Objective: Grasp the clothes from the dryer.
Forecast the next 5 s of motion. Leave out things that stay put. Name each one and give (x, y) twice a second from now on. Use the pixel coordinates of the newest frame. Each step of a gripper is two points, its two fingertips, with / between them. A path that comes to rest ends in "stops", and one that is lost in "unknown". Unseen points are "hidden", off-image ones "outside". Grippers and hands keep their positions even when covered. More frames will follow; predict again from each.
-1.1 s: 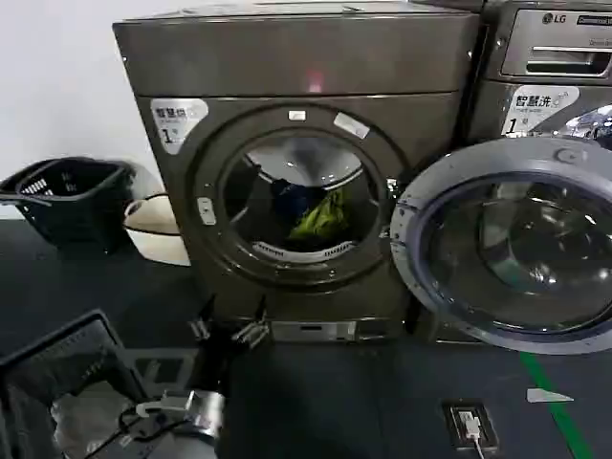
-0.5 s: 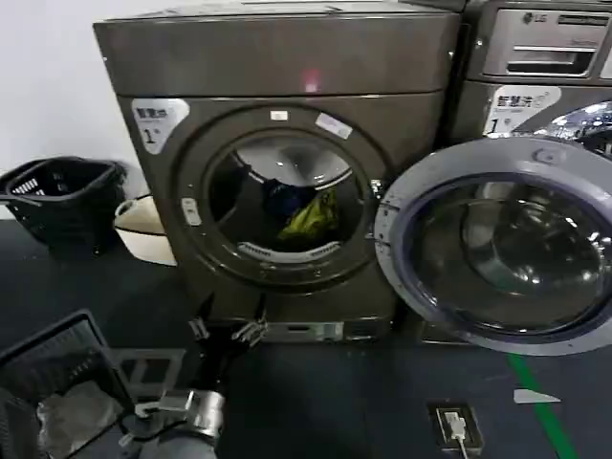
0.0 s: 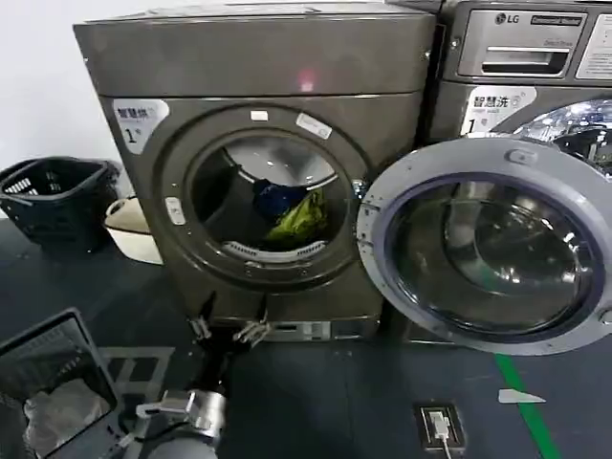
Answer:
yellow-green garment: (300, 219) (296, 222) (293, 225) (289, 228) (288, 239) (287, 251) (285, 263) (282, 274) (280, 285) (277, 291) (274, 291)
robot's left gripper: (203, 289)/(243, 288) (197, 280)/(236, 278) (192, 267)/(231, 265) (191, 266)/(230, 264) (190, 266)/(229, 263) (190, 264)/(229, 262) (190, 263)/(230, 260) (190, 262)/(229, 260) (190, 261)/(229, 258) (199, 259)/(235, 255) (212, 232)/(242, 230)

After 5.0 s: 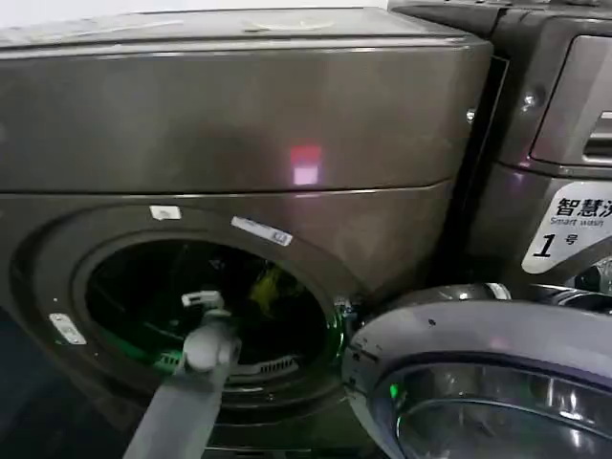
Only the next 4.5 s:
yellow-green garment: (274, 291) (275, 292) (273, 295) (270, 299) (269, 300) (269, 300) (274, 292) (279, 283) (271, 281) (264, 282)
robot's left gripper: (212, 232)/(242, 230) (261, 218)/(284, 232) (271, 257)/(282, 279) (270, 265)/(275, 289) (272, 286)/(272, 286) (271, 285)/(271, 285) (276, 264)/(276, 264) (275, 214)/(275, 214) (248, 208)/(248, 208) (235, 210)/(235, 210)

